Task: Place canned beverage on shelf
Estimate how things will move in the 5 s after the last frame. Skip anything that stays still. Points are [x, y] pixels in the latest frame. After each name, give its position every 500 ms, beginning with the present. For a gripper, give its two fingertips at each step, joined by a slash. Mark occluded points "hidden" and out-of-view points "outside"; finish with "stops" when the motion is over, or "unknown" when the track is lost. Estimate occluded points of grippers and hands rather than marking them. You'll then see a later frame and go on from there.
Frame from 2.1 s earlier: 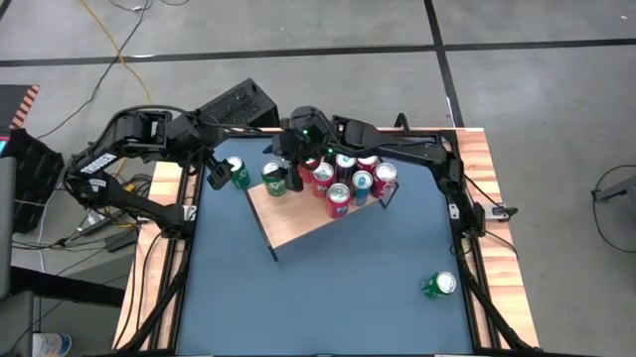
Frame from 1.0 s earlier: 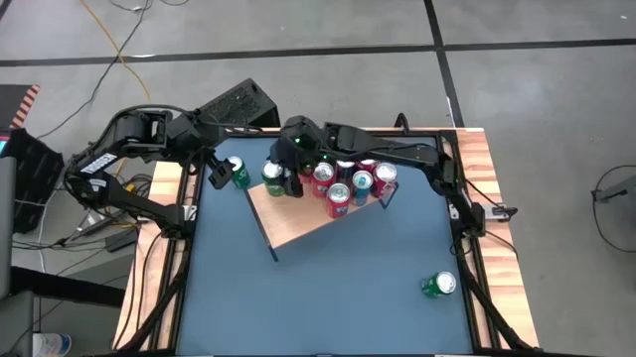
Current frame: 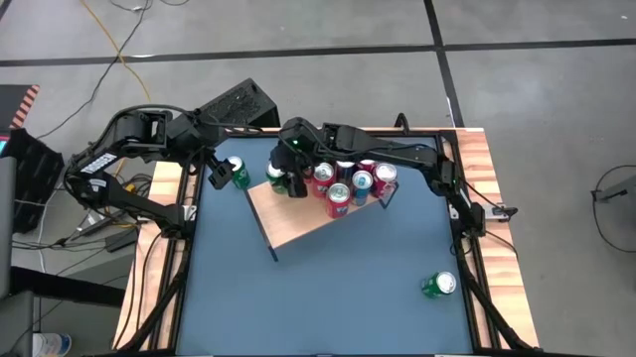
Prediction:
robot's left gripper: [219, 145]/[235, 165] [219, 145]/[235, 165] [220, 146]/[235, 167] [236, 154]/[249, 176] [227, 148]/[242, 168] [219, 143]/[235, 159] [218, 154]/[233, 167] [222, 159]/[239, 170] [226, 167]/[243, 177] [230, 173]/[243, 180] [236, 171]/[241, 174]
robot's right gripper: [272, 183]/[270, 161] [275, 182]/[272, 161] [276, 184]/[273, 162] [278, 186]/[274, 161] [280, 181]/[275, 154] [308, 182]/[303, 150] [320, 200]/[312, 168] [323, 201]/[315, 170] stops

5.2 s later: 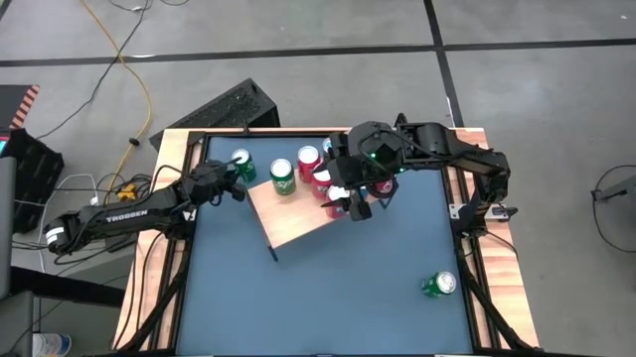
green soda can: [243, 166] [243, 166] [244, 165] [246, 165] [246, 165] [248, 165] [252, 161] [261, 155] [271, 149] stops
robot's left gripper: [237, 171]/[240, 173] [235, 171]/[247, 180] [233, 164]/[248, 175] [235, 164]/[248, 174] [236, 158]/[249, 168] [239, 159]/[251, 169] [244, 161]/[254, 170] [245, 162]/[249, 165] [247, 168]/[247, 168] [228, 130]/[235, 134] [250, 118]/[260, 129]
robot's right gripper: [321, 204]/[314, 173] [323, 205]/[316, 175] [320, 205]/[313, 175] [313, 211]/[304, 183] [310, 210]/[301, 181] [309, 210]/[300, 182] [307, 210]/[298, 181] [308, 214]/[299, 186] [314, 213]/[305, 185] [325, 211]/[317, 182] [328, 209]/[320, 181]

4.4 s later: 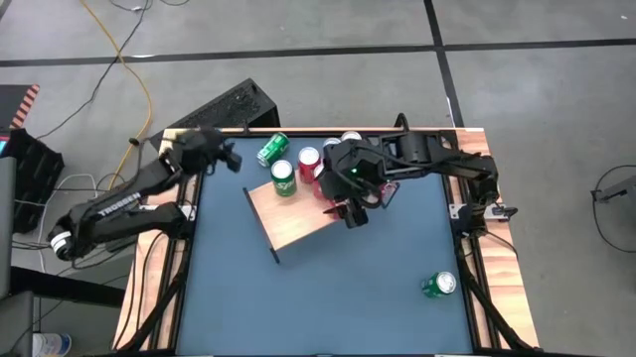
robot's left gripper: [231, 142]/[236, 145] [247, 113]/[258, 125] [258, 128]/[266, 139] [265, 131]/[273, 143] [265, 141]/[273, 153] [266, 152]/[272, 164] [265, 152]/[270, 159] [264, 153]/[266, 157] [261, 151]/[266, 167] [259, 162]/[265, 173] [252, 162]/[254, 166]

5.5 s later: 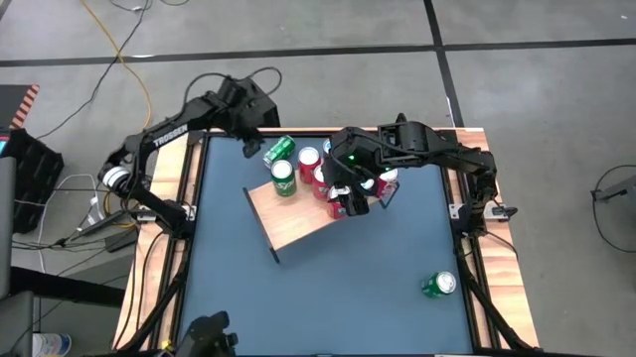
green soda can: [278, 152] [279, 152] [280, 152] [280, 152] [277, 150] [262, 130] [239, 111] [226, 146] [242, 180] [257, 198] [270, 213]
robot's left gripper: [261, 139]/[263, 143] [268, 140]/[273, 155] [271, 138]/[279, 154] [273, 152]/[281, 167] [270, 153]/[277, 164] [258, 135]/[266, 147] [238, 112]/[247, 124] [234, 143]/[232, 161] [251, 177]/[243, 196] [275, 212]/[265, 231] [283, 215]/[274, 234]
robot's right gripper: [328, 200]/[322, 172] [328, 200]/[322, 172] [327, 199]/[321, 172] [327, 200]/[321, 173] [327, 200]/[321, 173] [325, 200]/[320, 172] [311, 193]/[305, 163] [315, 210]/[305, 174] [306, 221]/[297, 184] [295, 222]/[286, 189] [292, 231]/[282, 201]

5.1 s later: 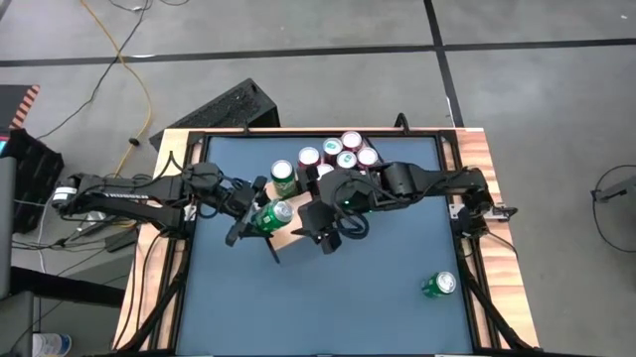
robot's right gripper: [291, 231]/[281, 201] [291, 232]/[281, 201] [286, 229]/[276, 200] [288, 222]/[278, 193] [287, 223]/[277, 194] [286, 228]/[273, 200] [287, 227]/[273, 200] [282, 231]/[269, 207] [282, 232]/[270, 208] stops

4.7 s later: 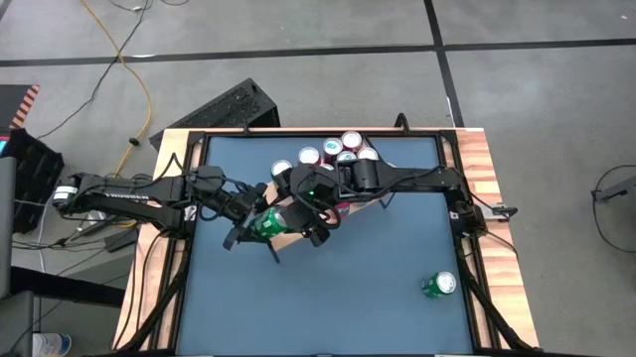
green soda can: [270, 222] [270, 225] [271, 232] [283, 236] [293, 214] [301, 208] [303, 210] [306, 211] [304, 206] stops
robot's left gripper: [281, 220]/[273, 238] [281, 222]/[271, 241] [276, 233]/[261, 250] [276, 230]/[263, 246] [266, 217]/[255, 234] [258, 204]/[250, 222] [258, 200]/[253, 217] [257, 199]/[255, 216] [257, 199]/[255, 216] [260, 204]/[258, 220] [268, 212]/[267, 227]
robot's right gripper: [284, 234]/[271, 211] [283, 233]/[272, 214] [283, 234]/[272, 215] [296, 238]/[284, 219] [304, 222]/[294, 202] [313, 214]/[304, 194] [314, 217]/[306, 197] [317, 220]/[309, 201] [314, 214]/[307, 194] [314, 217]/[304, 194] [309, 214]/[300, 191]

